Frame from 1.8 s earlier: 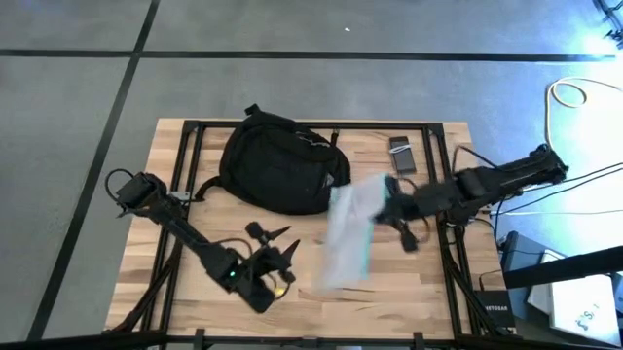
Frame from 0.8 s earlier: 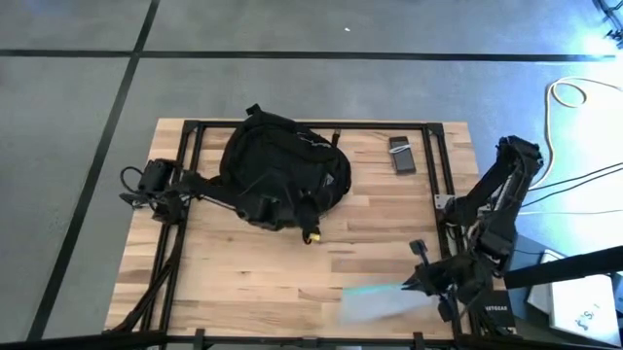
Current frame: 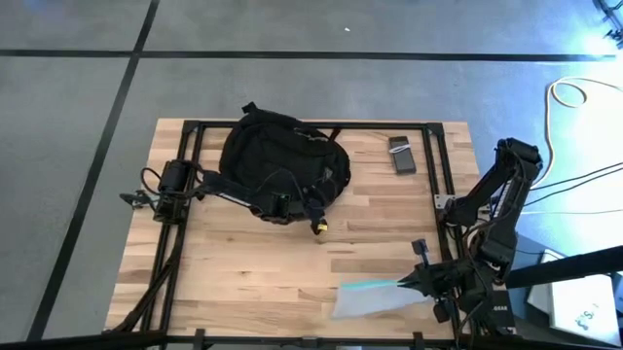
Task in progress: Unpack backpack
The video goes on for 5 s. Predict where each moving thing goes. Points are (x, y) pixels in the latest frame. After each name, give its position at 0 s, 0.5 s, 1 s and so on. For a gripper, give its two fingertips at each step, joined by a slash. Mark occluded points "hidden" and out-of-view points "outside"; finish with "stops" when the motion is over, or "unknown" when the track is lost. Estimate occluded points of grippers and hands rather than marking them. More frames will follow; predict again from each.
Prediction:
black backpack: (284, 164) (290, 177) (296, 190) (307, 207) (312, 219) (311, 220) (311, 221) (311, 221) (311, 218) (311, 208) (309, 205)
translucent pouch with teal zipper: (384, 297) (378, 277) (372, 257) (369, 241) (360, 244) (350, 251) (349, 251) (349, 248) (348, 246) (347, 238) (349, 231)
robot's left gripper: (322, 193)/(326, 202) (331, 211)/(331, 211) (325, 214)/(325, 214) (327, 228)/(328, 228) (333, 239)/(333, 240) stops
robot's right gripper: (398, 286)/(398, 286) (400, 285)/(400, 285) (397, 277)/(397, 277) (396, 227)/(396, 227) (365, 222)/(365, 222) (341, 234)/(341, 234) (334, 224)/(334, 222) (347, 272)/(343, 248) (346, 287)/(345, 282) (321, 256)/(321, 256) (318, 225)/(318, 225)

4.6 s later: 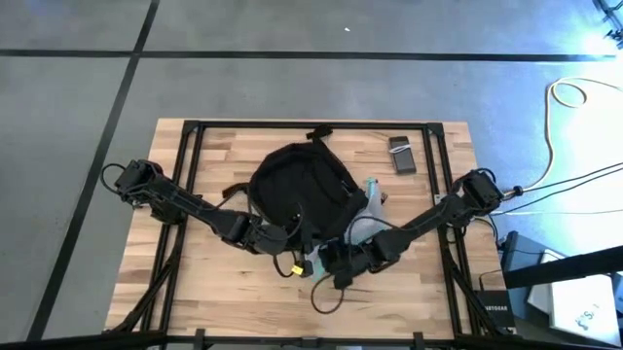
black backpack: (311, 202) (309, 206) (307, 209) (307, 213) (309, 215) (309, 215) (308, 215) (305, 216) (303, 216) (296, 211) (295, 211)
translucent pouch with teal zipper: (347, 233) (349, 231) (352, 228) (353, 227) (352, 227) (352, 227) (353, 227) (355, 227) (352, 231) (343, 231) (326, 238)
robot's right gripper: (320, 249)/(320, 248) (318, 223)/(318, 223) (316, 218)/(316, 218) (320, 239)/(320, 239) (365, 247)/(371, 227) (383, 237)/(393, 217) (384, 233)/(392, 218) (380, 245)/(383, 229) (376, 246)/(376, 245) (360, 245)/(360, 245) (318, 257)/(318, 257)

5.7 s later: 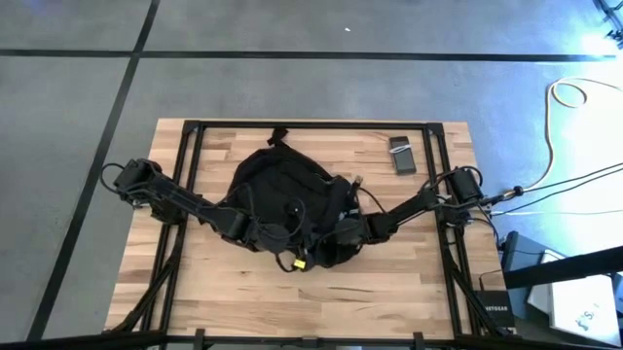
black backpack: (293, 205) (296, 210) stops
robot's left gripper: (328, 233)/(328, 234) (329, 236)/(329, 237) (330, 243)/(330, 243) stops
robot's right gripper: (296, 228)/(296, 227) (293, 236)/(293, 234) (308, 262)/(306, 242) (337, 248)/(336, 236) (364, 210)/(366, 207) (385, 176)/(405, 162) (389, 158)/(409, 149) (395, 161)/(415, 152) (394, 165)/(412, 157) (388, 167)/(405, 159) (388, 166)/(404, 158)

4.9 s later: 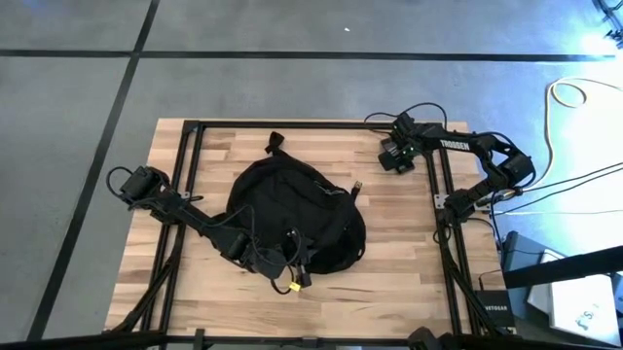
black power bank with white cable: (399, 156) (393, 163) (380, 188) (362, 215) (334, 246) hidden hidden hidden hidden hidden hidden
robot's right gripper: (388, 166)/(404, 158) (383, 171)/(397, 163) (380, 186)/(393, 174) (362, 246)/(360, 227) (336, 267)/(328, 244) (328, 241)/(329, 219) (335, 230)/(338, 209) (339, 229)/(342, 206) (344, 236)/(343, 224) (340, 234)/(339, 233) (339, 252)/(338, 250)

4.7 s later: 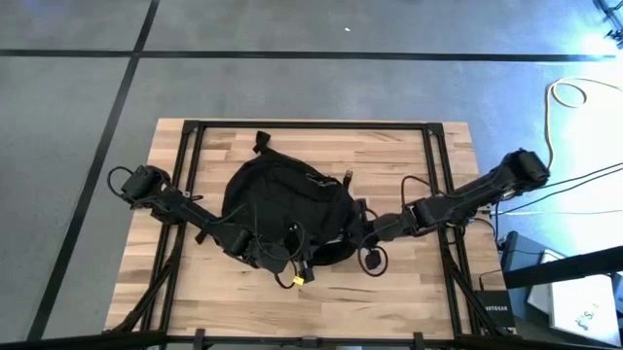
robot's left gripper: (327, 239)/(327, 239) (327, 239)/(327, 239) (327, 239)/(327, 240) (327, 242)/(327, 242) (325, 239)/(326, 241) (323, 229)/(328, 251) (305, 232)/(310, 262) (249, 253)/(256, 279) (237, 229)/(247, 252) (240, 223)/(250, 244) (247, 228)/(257, 248)
robot's right gripper: (339, 239)/(338, 236) (334, 242)/(334, 241) (327, 238)/(327, 237) (328, 239)/(326, 234) (328, 249)/(326, 228) (336, 265)/(334, 242) (331, 270)/(330, 246) (329, 292)/(323, 264) (304, 290)/(298, 263) (271, 281)/(266, 257) (284, 257)/(284, 235)

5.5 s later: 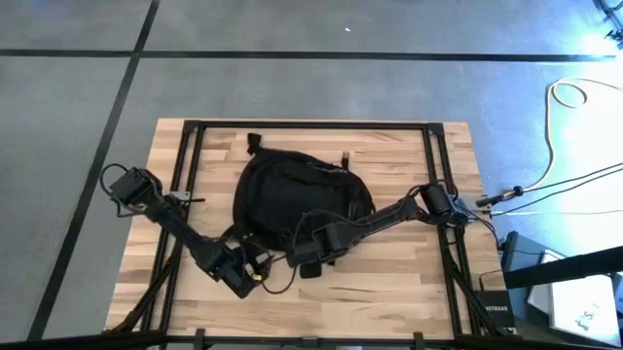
black backpack: (302, 201) (314, 196) (314, 196) (312, 194) (313, 194) (314, 196) (314, 195) (313, 185) (312, 187) (313, 189) (315, 192)
robot's left gripper: (265, 233)/(275, 253) (274, 233)/(283, 254) (277, 230)/(286, 250) (277, 230)/(286, 250) (277, 230)/(286, 250) (277, 229)/(287, 248) (280, 225)/(291, 244) stops
robot's right gripper: (300, 251)/(300, 238) (315, 246)/(316, 233) (302, 248)/(302, 239) (299, 235)/(299, 228) (297, 242)/(296, 235) (311, 267)/(308, 260) (304, 241)/(303, 233) (300, 223)/(300, 216) (303, 232)/(303, 228) (304, 231)/(304, 231) (300, 252)/(300, 252)

